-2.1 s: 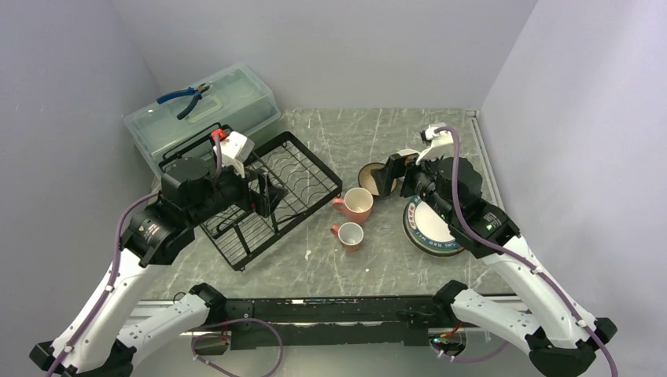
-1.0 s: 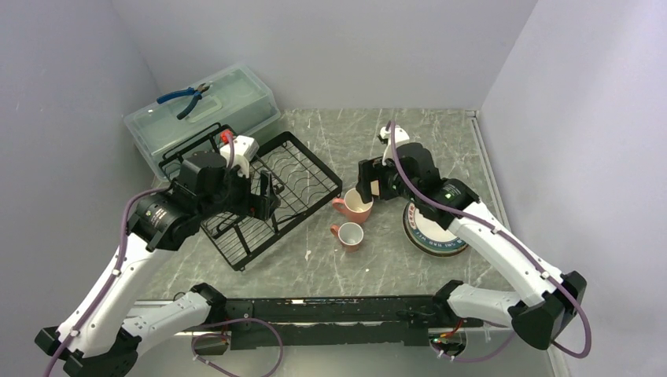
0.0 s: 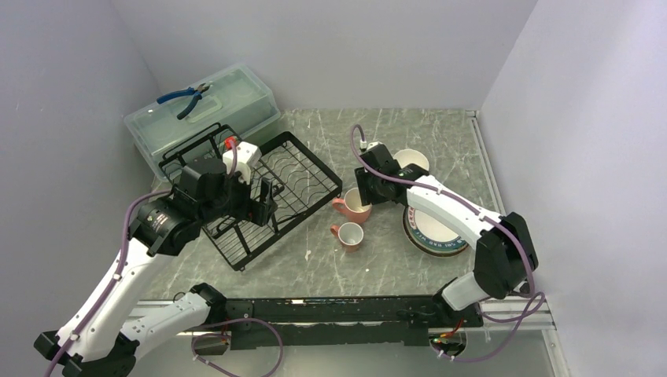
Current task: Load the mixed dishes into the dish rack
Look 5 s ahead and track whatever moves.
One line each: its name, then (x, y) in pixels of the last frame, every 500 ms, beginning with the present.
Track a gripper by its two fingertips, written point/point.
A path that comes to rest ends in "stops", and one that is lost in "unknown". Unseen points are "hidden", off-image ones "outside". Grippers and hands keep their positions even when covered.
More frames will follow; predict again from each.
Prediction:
large pink mug: (354, 205) (354, 205) (362, 213) (372, 221) (381, 230) (388, 242) (388, 251) stops
robot's right gripper: (364, 199)/(377, 196) (365, 200)/(373, 198) (369, 198)/(369, 198) (380, 204)/(381, 204) (400, 227)/(401, 227) (407, 242)/(408, 242) (405, 251)/(408, 251) (398, 231)/(411, 233) (359, 184)/(378, 181) (326, 166)/(344, 160) (319, 162)/(334, 156)

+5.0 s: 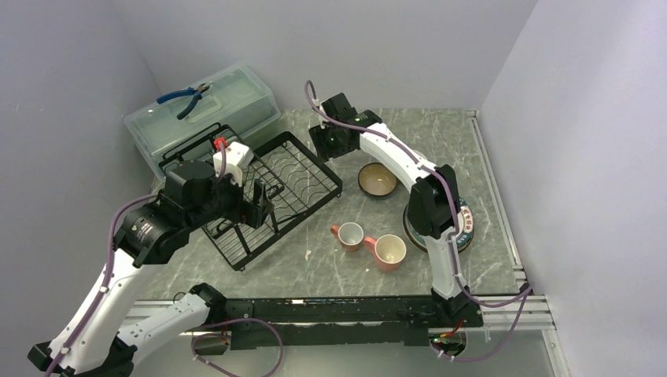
dark bowl with tan interior: (377, 180) (377, 180) (377, 180) (379, 181) (382, 181) (390, 186) stops
black wire dish rack: (254, 195) (254, 195) (254, 195) (265, 187) (277, 177) (288, 174) stops
robot's right gripper: (319, 162)/(334, 156) (316, 165)/(327, 160) (322, 167)/(323, 166) (326, 165)/(326, 165) (347, 159)/(347, 159) (361, 167)/(361, 167) (364, 180)/(365, 180) (361, 183)/(364, 183) (358, 182)/(368, 182) (373, 179)/(385, 179) (396, 187)/(412, 188)

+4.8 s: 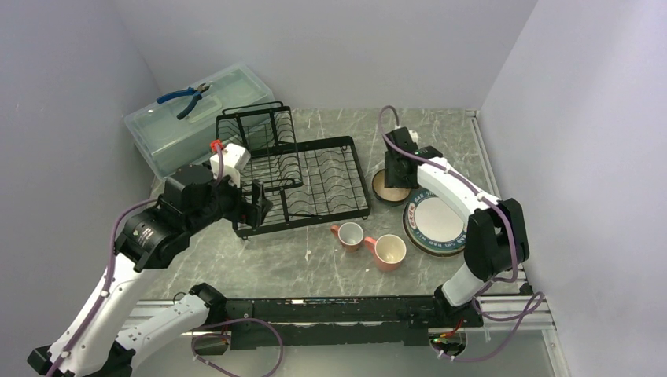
dark bowl with tan interior: (391, 186) (391, 186) (391, 186) (389, 185) (392, 183) (391, 170) (362, 179) (364, 194) (372, 219) (367, 223) (363, 221)
robot's left gripper: (241, 190)/(272, 202) (242, 186)/(273, 199) (246, 185)/(277, 197) (249, 185)/(280, 198) (251, 175)/(282, 189) (258, 168)/(289, 180) (279, 173)/(306, 180) (311, 186)/(333, 191) (328, 212)/(353, 218) (330, 214)/(352, 218) (336, 217)/(347, 219)
robot's right gripper: (391, 186)/(406, 186) (401, 185)/(417, 187) (405, 186)/(418, 189) (408, 191)/(410, 191) (410, 187)/(411, 187) (412, 173)/(413, 173) (385, 176)/(385, 176) (386, 190)/(387, 190) (395, 216)/(396, 216) (390, 220)/(391, 220) (386, 217)/(387, 217)

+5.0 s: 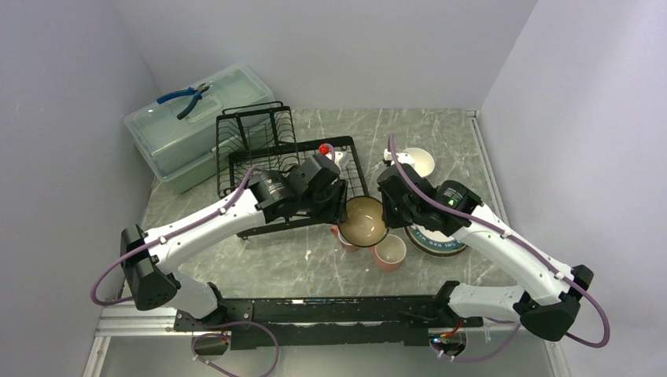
dark bowl with tan interior: (363, 221) (358, 221) (348, 228) (344, 223) (341, 222) (337, 222) stops
robot's left gripper: (336, 217)/(347, 219) (343, 217)/(343, 217) (331, 222)/(331, 222) (329, 221)/(329, 221) (324, 218)/(324, 218) (323, 219)/(323, 219) (321, 220)/(321, 220) (321, 218)/(321, 218) (321, 218)/(321, 218) (320, 218)/(320, 218) (311, 216)/(322, 217)
robot's right gripper: (386, 217)/(387, 217) (384, 215)/(386, 214) (373, 211)/(397, 208) (364, 213)/(390, 206) (354, 221)/(377, 215) (344, 225)/(362, 220) (347, 225)/(362, 221) (345, 225)/(358, 222) (347, 225)/(357, 222) (345, 223)/(356, 221) (341, 223)/(355, 220)

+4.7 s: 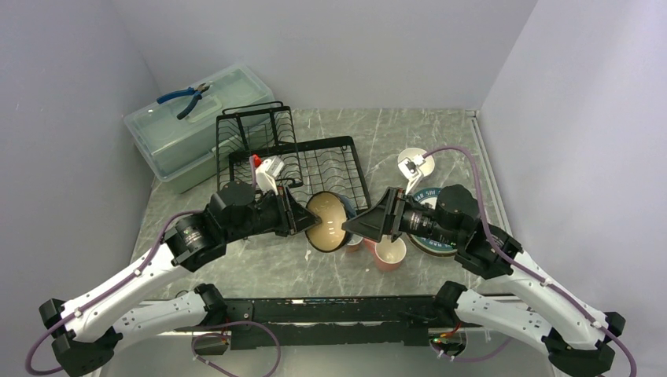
dark bowl with tan interior: (330, 221) (337, 222) (340, 211) (343, 195) (341, 189) (335, 190) (330, 191) stops
robot's left gripper: (317, 218)/(320, 218) (305, 212)/(320, 213) (292, 196)/(311, 200) (280, 195)/(303, 199) (273, 194)/(297, 197) (269, 197)/(295, 200) (266, 196)/(294, 199) (257, 192)/(292, 191) (247, 195)/(277, 178) (246, 200)/(268, 171) (255, 201)/(268, 177)
robot's right gripper: (344, 223)/(354, 221) (342, 220)/(359, 217) (344, 192)/(367, 185) (358, 164)/(363, 163) (352, 152)/(356, 151) (348, 158)/(360, 156) (336, 174)/(352, 172) (334, 182)/(353, 181) (335, 182)/(354, 180) (339, 182)/(360, 180) (345, 180)/(365, 178)

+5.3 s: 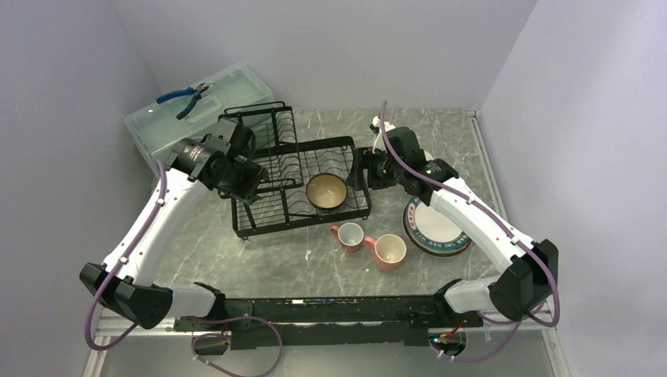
small pink mug: (349, 236) (349, 236) (349, 236) (341, 257) (324, 278) (316, 283) (314, 284) (310, 286) stops
dark bowl with tan interior: (326, 192) (324, 195) (322, 199) (321, 211) (320, 223) (319, 228) (317, 232) (311, 226) (306, 220) stops
black wire dish rack: (293, 175) (292, 177) (291, 179) (292, 186) (295, 191) (297, 192) (300, 193) (300, 187) (299, 181) stops
robot's left gripper: (261, 196)/(268, 183) (258, 196)/(264, 184) (250, 198)/(257, 188) (242, 199)/(251, 190) (238, 200)/(248, 193) (236, 197)/(247, 191) (234, 191)/(246, 187) (236, 169)/(246, 166) (234, 158)/(242, 155) (226, 163)/(252, 155) (228, 165)/(255, 157)
robot's right gripper: (347, 182)/(367, 179) (349, 184)/(370, 182) (354, 203)/(375, 199) (355, 227)/(377, 221) (352, 236)/(373, 229) (327, 272)/(347, 256) (320, 270)/(345, 255) (326, 239)/(352, 231) (324, 219)/(347, 215) (314, 215)/(334, 212) (318, 216)/(327, 214)

